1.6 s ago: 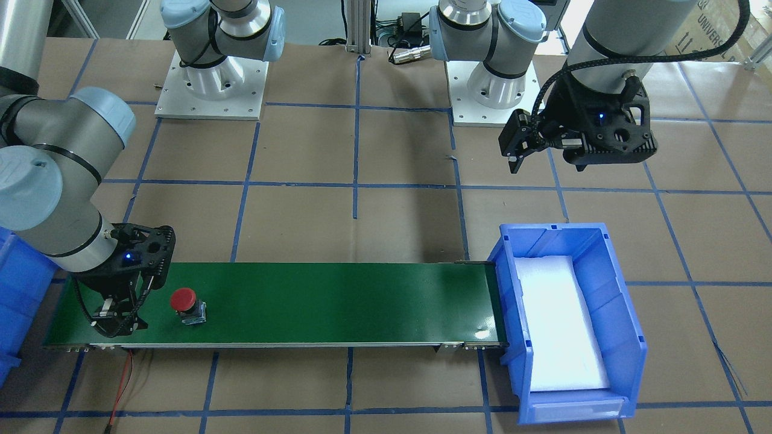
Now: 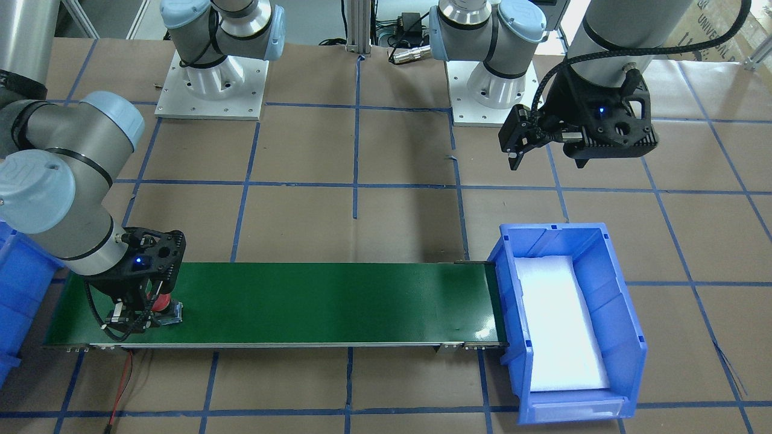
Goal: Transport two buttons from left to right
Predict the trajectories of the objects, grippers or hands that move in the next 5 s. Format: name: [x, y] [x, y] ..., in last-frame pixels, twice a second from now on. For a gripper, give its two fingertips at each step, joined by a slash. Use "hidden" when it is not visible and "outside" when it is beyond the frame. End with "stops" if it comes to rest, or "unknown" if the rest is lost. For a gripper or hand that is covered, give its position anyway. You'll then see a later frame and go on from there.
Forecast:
red push button: [164, 307] [108, 313] [52, 318] hidden hidden hidden hidden hidden hidden hidden hidden
robot's right gripper: [167, 283]/[154, 326] [153, 301]/[146, 321] [61, 309]/[46, 331] outside outside outside outside outside outside outside outside

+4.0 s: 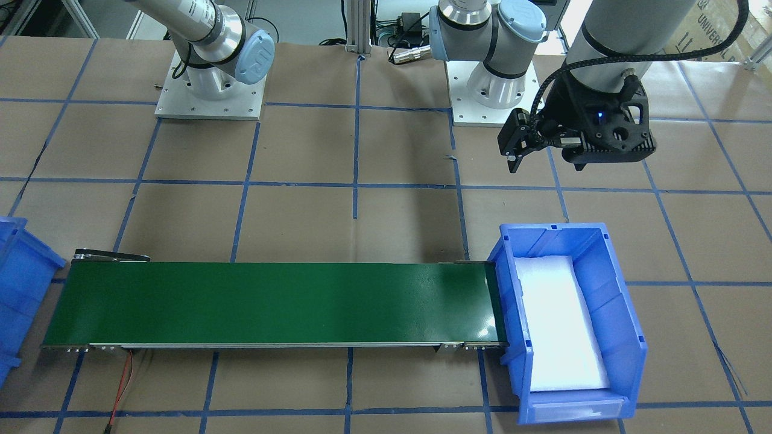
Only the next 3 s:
robot's right gripper: outside outside outside [51, 205]/outside [186, 185]/[124, 224] [224, 197]/[157, 207] [228, 201]/[163, 204]

